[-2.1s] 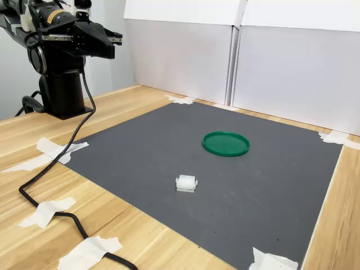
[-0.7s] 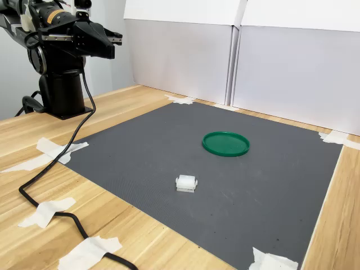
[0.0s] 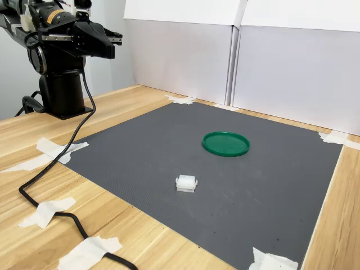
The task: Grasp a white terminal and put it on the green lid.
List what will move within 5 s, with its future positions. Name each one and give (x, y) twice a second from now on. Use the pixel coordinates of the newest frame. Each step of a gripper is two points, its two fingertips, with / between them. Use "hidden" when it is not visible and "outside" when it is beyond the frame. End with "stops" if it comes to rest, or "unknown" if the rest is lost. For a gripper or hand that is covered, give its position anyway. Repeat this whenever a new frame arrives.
black robot gripper: (112, 53)/(114, 52) (112, 53)/(114, 52) (114, 52)/(117, 51) (121, 50)/(124, 49) (120, 53)/(124, 52) (132, 72)/(141, 69) (151, 97)/(169, 88) (167, 141)/(185, 126) (179, 173)/(195, 154) (186, 181)/(201, 159) (187, 180)/(201, 159)

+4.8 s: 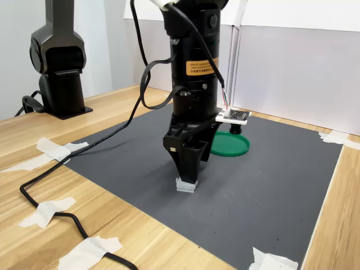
white terminal connector: (186, 183) (186, 183) (186, 183) (186, 183) (186, 183) (184, 185) (186, 181) (222, 135) (225, 136) (228, 137) (228, 138)
black robot gripper: (188, 182)/(202, 161) (183, 178)/(198, 156) (178, 182)/(194, 160) (175, 193)/(191, 171) (175, 201)/(191, 179) (179, 195)/(186, 186) (181, 190)/(188, 181) (220, 141)/(223, 136) (223, 142)/(226, 137) (226, 143)/(229, 138) (214, 90)/(218, 86)

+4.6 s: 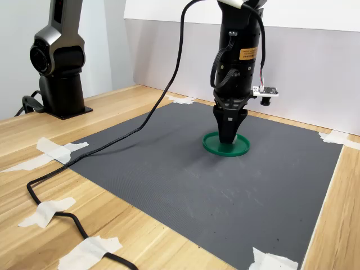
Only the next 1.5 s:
black robot gripper: (226, 143)/(229, 138) (212, 82)/(216, 78) (199, 21)/(203, 18) (125, 28)/(129, 27)

